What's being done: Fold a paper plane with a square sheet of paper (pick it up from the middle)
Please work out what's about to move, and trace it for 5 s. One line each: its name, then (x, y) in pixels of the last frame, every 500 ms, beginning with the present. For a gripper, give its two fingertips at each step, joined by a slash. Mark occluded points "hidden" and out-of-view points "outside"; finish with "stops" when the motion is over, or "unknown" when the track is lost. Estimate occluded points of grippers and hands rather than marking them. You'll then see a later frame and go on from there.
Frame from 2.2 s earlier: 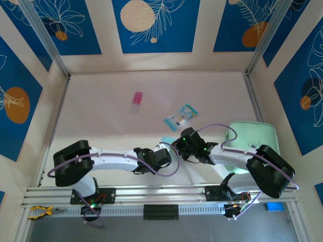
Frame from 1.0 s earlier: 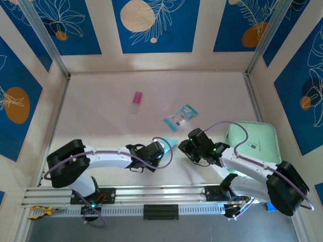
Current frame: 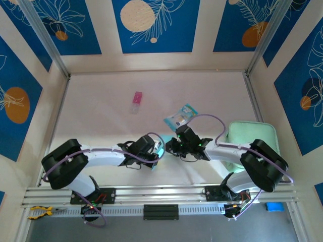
robot's left gripper: (156, 161)/(157, 161) (157, 161)/(157, 161) (157, 161)/(157, 161) (157, 161)/(157, 161) (155, 161)/(157, 162) (154, 161)/(156, 162) (155, 164)/(155, 164) (155, 166)/(155, 166) (153, 168)/(154, 168) (152, 169)/(152, 169) (149, 165)/(154, 166)
robot's right gripper: (166, 148)/(167, 149) (160, 150)/(160, 150) stops

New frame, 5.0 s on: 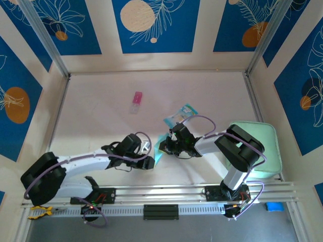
robot's left gripper: (149, 165)/(154, 166) (152, 160)/(157, 161) (156, 159)/(157, 159) (158, 161)/(159, 161) (159, 161)/(159, 161) (158, 161)/(160, 161) (156, 163)/(157, 163) (154, 166)/(155, 166) (152, 167)/(153, 167) (154, 160)/(155, 160) (164, 156)/(165, 156)
robot's right gripper: (160, 148)/(161, 148) (160, 148)/(161, 148) (160, 147)/(161, 148) (166, 141)/(167, 141) (163, 149)/(164, 149) (165, 148)/(166, 149) stops

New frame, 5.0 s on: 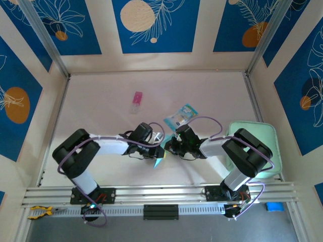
robot's left gripper: (164, 156)/(165, 156) (161, 161)/(162, 161) (155, 164)/(156, 164) (152, 163)/(153, 163) (163, 152)/(164, 152) (163, 156)/(163, 156) stops
robot's right gripper: (166, 147)/(166, 148) (166, 147)/(166, 148) (166, 147)/(167, 148) (166, 147)/(167, 148) (166, 147)/(167, 148) (170, 142)/(171, 143) (168, 143)/(169, 143) (174, 145)/(176, 145) (179, 144)/(180, 144) (172, 145)/(173, 145) (184, 139)/(184, 139)

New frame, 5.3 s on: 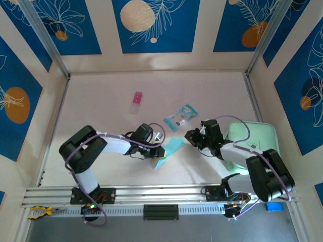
robot's left gripper: (165, 157)/(165, 157) (164, 158)/(165, 158) (170, 157)/(172, 158) (157, 167)/(159, 168) (158, 166)/(160, 166) (159, 170)/(160, 170) (154, 169)/(155, 169) (156, 157)/(159, 157) (160, 158)/(163, 159) (162, 160)/(165, 160) (164, 159)/(165, 159)
robot's right gripper: (185, 136)/(186, 137) (175, 144)/(175, 145) (175, 144)/(176, 145) (176, 144)/(177, 145) (177, 144)/(177, 145) (177, 144)/(177, 145) (177, 145)/(178, 145) (178, 142)/(179, 143) (179, 148)/(180, 148) (178, 151)/(179, 152) (178, 152)/(179, 153)

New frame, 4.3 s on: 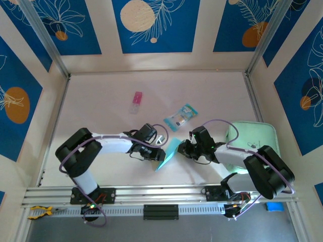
light blue paper plane: (170, 151) (170, 152) (169, 148) (164, 145) (157, 145) (156, 146) (156, 148) (156, 148) (153, 148) (150, 146) (148, 146)
robot's left gripper: (161, 159)/(164, 159) (163, 160)/(165, 160) (164, 157)/(164, 157) (157, 152)/(157, 152) (153, 152)/(153, 152) (150, 153)/(151, 153) (149, 156)/(152, 156) (150, 156)/(154, 157) (151, 157)/(154, 158) (150, 156)/(151, 156) (143, 153)/(144, 153)
robot's right gripper: (178, 150)/(180, 151) (178, 152)/(179, 153) (178, 151)/(180, 152) (177, 145)/(182, 148) (163, 145)/(169, 148) (161, 147)/(164, 149) (162, 149)/(163, 150) (162, 149)/(163, 150) (162, 149)/(163, 150) (162, 149)/(164, 151) (170, 146)/(174, 148)

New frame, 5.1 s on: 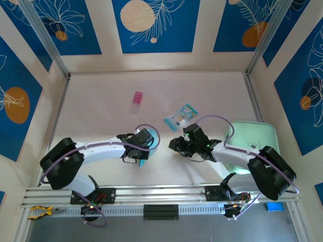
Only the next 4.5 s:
robot's left gripper: (142, 154)/(144, 154) (142, 154)/(145, 154) (143, 152)/(150, 152) (143, 152)/(150, 152) (139, 155)/(145, 153) (137, 154)/(145, 152) (122, 142)/(134, 139) (91, 134)/(110, 128) (82, 124)/(100, 120) (90, 117)/(108, 117)
robot's right gripper: (170, 146)/(175, 149) (170, 148)/(175, 150) (170, 148)/(175, 150) (172, 149)/(176, 151) (172, 148)/(176, 150) (172, 148)/(177, 151) (178, 139)/(186, 142) (200, 121)/(212, 121) (206, 114)/(217, 113) (203, 114)/(219, 113)

